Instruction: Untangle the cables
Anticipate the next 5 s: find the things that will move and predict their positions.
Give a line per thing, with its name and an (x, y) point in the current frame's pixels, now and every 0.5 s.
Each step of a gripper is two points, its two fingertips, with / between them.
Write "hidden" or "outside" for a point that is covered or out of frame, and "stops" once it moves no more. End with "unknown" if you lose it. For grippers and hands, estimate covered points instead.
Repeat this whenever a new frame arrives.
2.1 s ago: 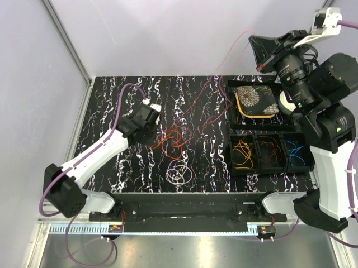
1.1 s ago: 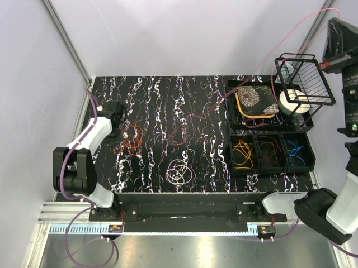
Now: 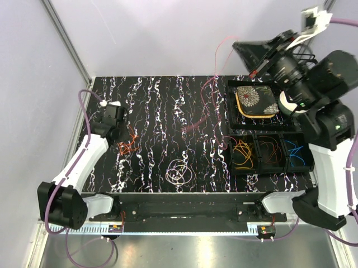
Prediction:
pink cable: (215, 96) (207, 121) (201, 141) (202, 144) (203, 146) (203, 146) (203, 145) (201, 144) (189, 136) (176, 120) (185, 102)
left gripper: (116, 143)/(126, 142) (117, 146)/(129, 145) (119, 149)/(132, 148) stops
right gripper: (234, 42)/(233, 45) (222, 89)/(222, 91) (215, 126)/(216, 129) (216, 126)/(216, 137) (209, 121)/(209, 138) (202, 124)/(203, 139) (201, 130)/(204, 141) (203, 134)/(205, 140) (195, 130)/(196, 132) (180, 106)/(181, 108) (192, 84)/(192, 86)

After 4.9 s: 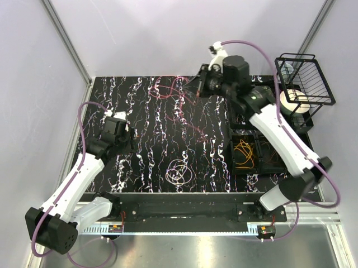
pink cable: (177, 100) (209, 114) (238, 128) (246, 130) (249, 133) (248, 141) (245, 144) (242, 149) (242, 151) stops
right gripper: (185, 85)/(185, 87) (219, 100)/(219, 102) (251, 118)/(251, 121) (258, 123)/(258, 126) (257, 129)/(257, 131) (254, 141)/(255, 143) (252, 149)/(252, 151) (247, 150)/(248, 153) (243, 149)/(245, 152) (240, 151)/(242, 153) (239, 144)/(243, 148)

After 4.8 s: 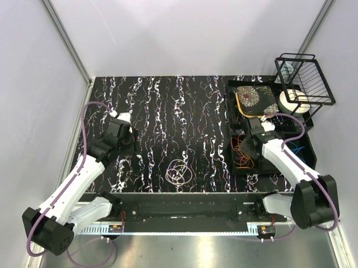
white cable: (178, 173) (178, 173) (178, 173) (178, 173) (178, 173) (178, 173) (178, 173) (178, 173) (181, 163) (188, 131) (194, 142)
left gripper: (123, 151)/(136, 150) (122, 151)/(136, 150) (122, 151)/(135, 150) (122, 151)/(135, 150) (122, 151)/(135, 150) (137, 159)/(150, 160) (168, 170)/(178, 172) (181, 171)/(190, 175) (186, 164)/(188, 165) (188, 134)/(188, 136) (194, 130)/(194, 132)
right gripper: (239, 146)/(243, 150) (239, 139)/(242, 143) (239, 141)/(243, 145) (239, 147)/(243, 151) (238, 131)/(244, 136) (229, 132)/(237, 137) (228, 135)/(236, 140) (228, 137)/(235, 143) (225, 136)/(232, 142) (215, 132)/(223, 138) (209, 133)/(217, 141)

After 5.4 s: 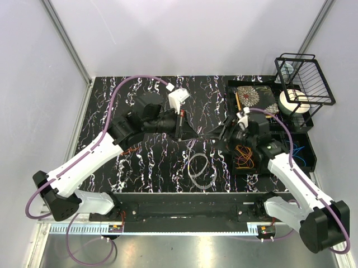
white cable: (199, 163) (197, 152) (199, 149) (198, 151) (193, 150) (193, 150) (192, 150) (192, 148) (192, 140) (194, 152) (188, 159)
left gripper: (199, 136)/(199, 137) (200, 136)/(200, 138) (202, 134)/(202, 135) (202, 133)/(202, 135) (197, 134)/(197, 136) (195, 135)/(195, 136) (195, 134)/(195, 136) (188, 132)/(192, 140) (177, 131)/(186, 147) (177, 128)/(187, 141) (183, 125)/(193, 135)
right gripper: (205, 135)/(214, 145) (201, 139)/(212, 149) (201, 138)/(209, 147) (201, 141)/(205, 146) (202, 134)/(206, 138) (198, 138)/(204, 141) (197, 145)/(199, 147) (197, 140)/(198, 142) (198, 132)/(198, 134) (196, 136)/(197, 138) (193, 137)/(194, 138)

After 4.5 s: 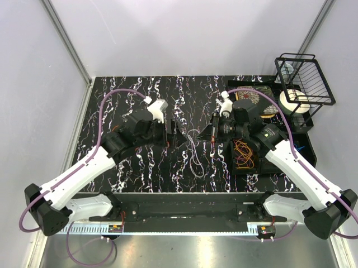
white cable: (195, 153) (187, 159) (178, 135) (182, 157) (185, 140) (212, 122) (252, 120) (271, 135) (277, 146) (272, 151) (272, 153)
left gripper: (177, 128)/(187, 141) (184, 124)/(193, 134) (180, 117)/(185, 123) (169, 104)/(173, 113) (155, 103)/(161, 115) (141, 115)/(147, 128) (133, 131)/(139, 145) (129, 139)/(134, 153) (122, 144)/(128, 159) (119, 146)/(126, 161) (120, 147)/(126, 160)
right gripper: (196, 137)/(197, 138) (193, 137)/(193, 138) (187, 143)/(188, 145) (187, 147)/(188, 149) (199, 127)/(200, 129) (226, 108)/(227, 110) (263, 104)/(263, 106) (279, 117)/(280, 120) (276, 130)/(277, 133) (265, 139)/(266, 140) (261, 142)/(263, 144)

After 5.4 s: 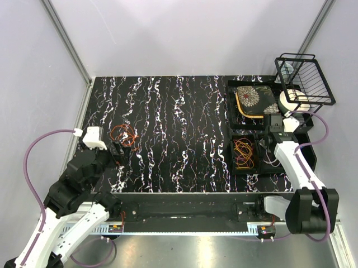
orange cable: (124, 138) (124, 138) (124, 138) (124, 138) (124, 138) (125, 139) (127, 141) (134, 138) (166, 117) (194, 107) (200, 122)
left gripper: (119, 147)/(125, 160) (120, 146)/(126, 160) (127, 140)/(132, 154) (130, 136)/(136, 146) (130, 134)/(139, 137) (130, 134)/(140, 133) (129, 136)/(137, 135) (134, 133)/(137, 133) (159, 112)/(160, 113) (185, 104)/(185, 106) (195, 116)/(195, 118)
right gripper: (261, 142)/(264, 144) (257, 139)/(267, 148) (256, 131)/(266, 139) (252, 126)/(264, 135) (247, 126)/(259, 135) (244, 126)/(256, 135) (242, 127)/(255, 137) (240, 126)/(254, 136) (234, 117)/(242, 126) (224, 112)/(229, 121) (212, 116)/(221, 126)

